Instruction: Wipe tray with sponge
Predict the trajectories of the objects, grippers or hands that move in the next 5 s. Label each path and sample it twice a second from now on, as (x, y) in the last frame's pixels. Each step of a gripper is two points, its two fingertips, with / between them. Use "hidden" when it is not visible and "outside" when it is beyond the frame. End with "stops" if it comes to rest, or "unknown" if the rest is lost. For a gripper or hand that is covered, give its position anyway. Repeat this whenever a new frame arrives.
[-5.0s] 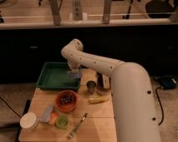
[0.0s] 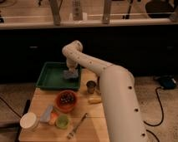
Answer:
blue sponge: (71, 74) (70, 74) (69, 74) (68, 73) (67, 73) (67, 73) (66, 73) (68, 75) (70, 76) (70, 74) (61, 77)
robot's right gripper: (71, 72)/(71, 71) (71, 72)/(71, 71) (71, 72)/(71, 71) (72, 72)/(72, 71) (71, 72)/(72, 71) (71, 71)/(71, 70) (65, 71)/(65, 70) (62, 77)/(61, 76) (69, 77)/(69, 77) (70, 72)/(70, 71) (61, 74)/(60, 73)

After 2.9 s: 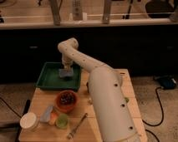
blue sponge: (66, 73) (68, 74) (69, 76) (70, 76) (63, 76) (62, 81) (66, 80) (70, 77) (63, 77) (62, 81) (64, 79)
robot's right gripper: (66, 70)/(66, 69) (61, 76)/(61, 75) (67, 78)/(67, 77) (71, 73)/(71, 72) (63, 73)/(63, 72) (61, 79)/(60, 78) (70, 80)/(70, 79) (70, 73)/(69, 73) (61, 75)/(60, 74) (63, 79)/(63, 78) (72, 76)/(72, 76)

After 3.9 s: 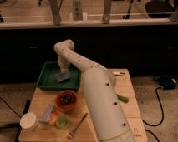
blue sponge: (63, 77) (61, 81) (64, 79) (66, 78) (69, 76) stops
robot's right gripper: (63, 74)/(62, 73) (61, 78)/(61, 77) (72, 77)/(71, 76) (70, 74)/(70, 73) stops

